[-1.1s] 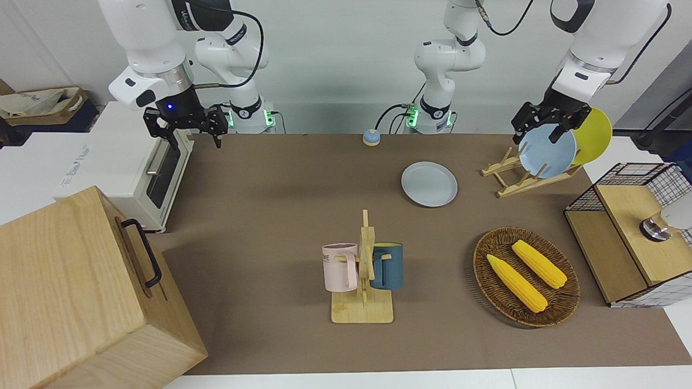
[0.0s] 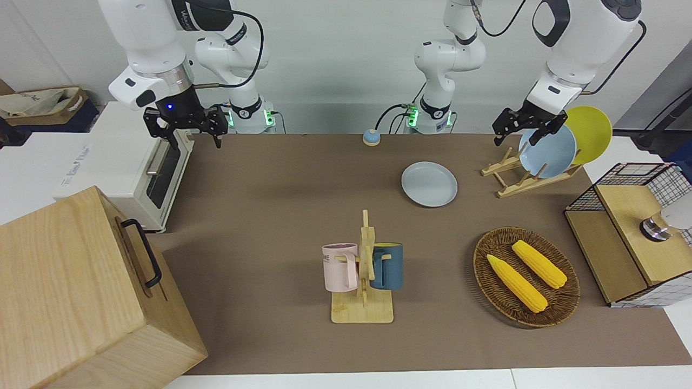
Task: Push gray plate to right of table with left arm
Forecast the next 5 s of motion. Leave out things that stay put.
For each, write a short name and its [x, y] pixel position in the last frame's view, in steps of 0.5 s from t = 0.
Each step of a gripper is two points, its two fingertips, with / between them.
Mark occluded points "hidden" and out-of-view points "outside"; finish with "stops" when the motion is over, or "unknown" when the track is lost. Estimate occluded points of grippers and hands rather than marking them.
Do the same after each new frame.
gray plate: [429, 184] [429, 184] [429, 184] [429, 184] [429, 184] [429, 184] [429, 184] [428, 185] [427, 185] [414, 189] [393, 191]
right gripper: [497, 145]/[532, 145] [482, 152]/[514, 152] [466, 160]/[497, 160] [455, 168]/[485, 168] [449, 176]/[478, 175] [443, 182]/[471, 181] [443, 184]/[466, 184] [449, 186]/[456, 186] [451, 187]/[454, 187] [438, 189]/[441, 189] [417, 191]/[420, 191]

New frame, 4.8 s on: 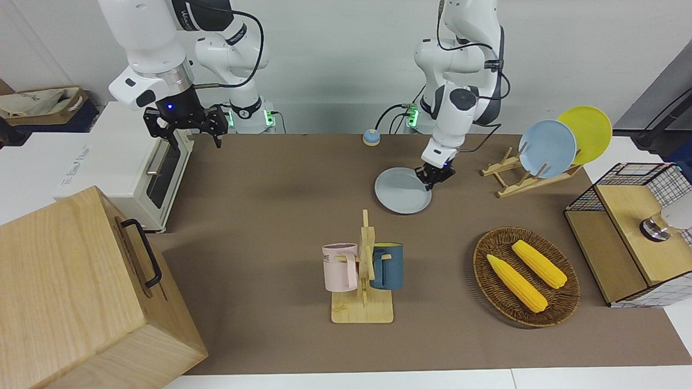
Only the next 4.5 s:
gray plate: [403, 190] [378, 193] [330, 193] [309, 193] [300, 195] [292, 197] [284, 199] stops
right gripper: [427, 190]/[430, 190] [402, 191]/[405, 191] [355, 190]/[358, 190] [334, 190]/[337, 190] [324, 191]/[335, 190] [316, 192]/[336, 190] [308, 193]/[337, 190] [352, 184]/[383, 182] [397, 175]/[428, 175] [438, 166]/[470, 168]

